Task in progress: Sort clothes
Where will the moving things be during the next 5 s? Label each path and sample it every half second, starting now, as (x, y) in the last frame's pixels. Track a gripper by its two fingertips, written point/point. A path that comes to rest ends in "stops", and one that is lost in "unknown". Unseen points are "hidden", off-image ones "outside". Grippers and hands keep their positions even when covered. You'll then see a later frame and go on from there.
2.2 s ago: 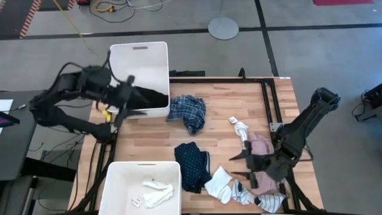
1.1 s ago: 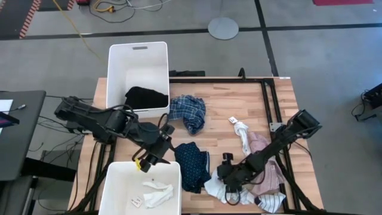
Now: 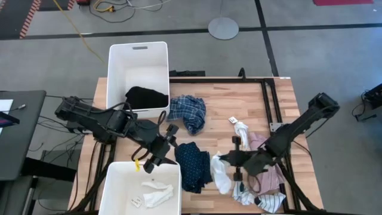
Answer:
white sock: (220, 174) (216, 150) (213, 150) (213, 148) (212, 147) (189, 140) (159, 166) (146, 181) (149, 187) (153, 186) (155, 183)
robot's left gripper: (184, 154)/(177, 164) (200, 147)/(193, 160) (215, 135)/(212, 149) (213, 151)/(213, 151) (208, 144)/(208, 144) (183, 136)/(183, 136) (152, 161)/(152, 161) (138, 181)/(138, 181) (146, 188)/(145, 188) (151, 189)/(151, 189) (152, 185)/(151, 187)
robot's right gripper: (219, 158)/(219, 158) (220, 145)/(220, 145) (221, 145)/(221, 145) (219, 140)/(219, 140) (218, 143)/(218, 141) (219, 148)/(219, 139) (219, 150)/(220, 137) (220, 150)/(221, 138) (221, 154)/(221, 142) (226, 165)/(225, 153) (227, 174)/(226, 162)

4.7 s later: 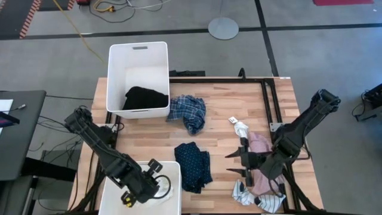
striped light sock: (242, 193) (242, 193) (242, 193) (242, 193) (242, 193) (242, 193) (243, 193) (243, 193) (242, 191) (236, 184) (222, 165)
robot's left gripper: (152, 187)/(151, 188) (154, 184)/(151, 187) (155, 183)/(150, 191) (158, 183)/(152, 191) (165, 172)/(159, 181) (167, 156)/(163, 165) (168, 146)/(164, 155) (169, 143)/(166, 152) (170, 142)/(166, 152) (170, 141)/(166, 150) (174, 134)/(170, 143)
robot's right gripper: (226, 169)/(226, 157) (228, 176)/(227, 163) (229, 177)/(228, 165) (234, 184)/(233, 173) (239, 191)/(238, 181) (240, 198)/(239, 189) (240, 198)/(240, 189) (241, 196)/(241, 187) (241, 191)/(241, 190) (232, 184)/(232, 183) (220, 165)/(220, 165)

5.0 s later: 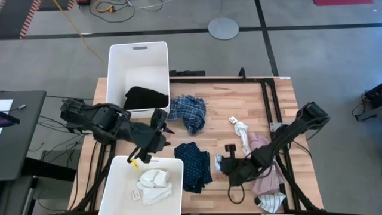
striped light sock: (221, 164) (213, 146) (209, 138) (210, 137) (209, 139) (205, 140) (204, 142) (202, 143) (199, 140) (183, 116) (159, 98)
robot's left gripper: (174, 133)/(170, 143) (184, 125)/(180, 135) (196, 127)/(192, 137) (203, 127)/(199, 137) (205, 127)/(201, 136) (205, 131)/(201, 138) (207, 133)/(205, 137) (205, 139)/(205, 139) (199, 133)/(199, 133) (179, 105)/(179, 105) (155, 85)/(155, 85)
robot's right gripper: (219, 164)/(219, 163) (212, 146)/(212, 145) (208, 136)/(208, 136) (209, 138)/(209, 138) (208, 139)/(208, 139) (204, 140)/(204, 139) (203, 141)/(203, 141) (203, 142)/(203, 141) (206, 146)/(206, 137) (208, 147)/(209, 135) (212, 154)/(212, 142)

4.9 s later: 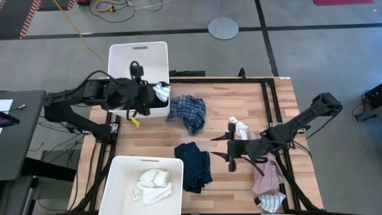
striped light sock: (161, 92) (148, 123) (135, 155) (142, 176) (144, 182) (142, 185) (145, 184) stops
robot's left gripper: (158, 85)/(158, 85) (147, 112)/(147, 112) (137, 148)/(136, 148) (142, 167)/(142, 167) (142, 174)/(142, 174) (141, 176)/(141, 176) (144, 171)/(140, 177) (147, 168)/(141, 178) stops
robot's right gripper: (211, 152)/(211, 140) (215, 159)/(215, 147) (216, 161)/(216, 149) (220, 166)/(219, 154) (222, 166)/(222, 154) (221, 167)/(221, 155) (217, 169)/(216, 158) (207, 179)/(206, 167) (199, 179)/(199, 164) (193, 176)/(194, 161) (195, 167)/(197, 159)

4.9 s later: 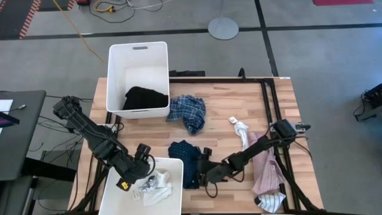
navy dotted shorts: (187, 163) (188, 163) (192, 160) (199, 156) (205, 150) (209, 140) (208, 135) (205, 137) (206, 140) (200, 139) (190, 126)
robot's left gripper: (149, 167)/(143, 177) (151, 165)/(145, 175) (156, 161)/(150, 172) (159, 155)/(155, 166) (165, 148)/(162, 159) (175, 134)/(174, 150) (183, 124)/(183, 144) (194, 115)/(195, 135) (198, 123)/(198, 129) (197, 123)/(197, 123) (186, 107)/(186, 107)
robot's right gripper: (193, 169)/(195, 159) (197, 163)/(197, 162) (202, 158)/(202, 157) (209, 150)/(209, 150) (214, 141)/(214, 141) (219, 131)/(219, 131) (219, 124)/(219, 123) (210, 127)/(210, 126) (208, 128)/(208, 127) (207, 131)/(208, 128) (208, 133)/(209, 129)

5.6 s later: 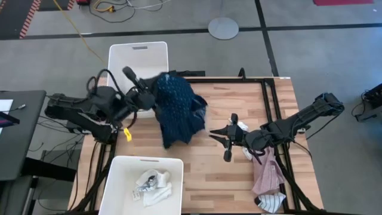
navy dotted shorts: (177, 110) (174, 108) (171, 107) (169, 106) (170, 107) (171, 107) (169, 106) (168, 105) stops
robot's left gripper: (164, 74)/(164, 74) (152, 53)/(152, 53) (143, 57)/(143, 57) (139, 68)/(141, 70) (145, 75)/(149, 84) (161, 101)/(159, 112) (166, 112)/(161, 121) (165, 111)/(163, 113) (168, 112)/(168, 112) stops
robot's right gripper: (209, 136)/(210, 132) (211, 142)/(212, 138) (213, 147)/(213, 143) (213, 147)/(213, 143) (213, 147)/(214, 143) (214, 147)/(214, 143) (212, 146)/(213, 142) (209, 144)/(211, 137) (195, 126)/(199, 118) (191, 116)/(196, 109) (188, 112)/(189, 110)

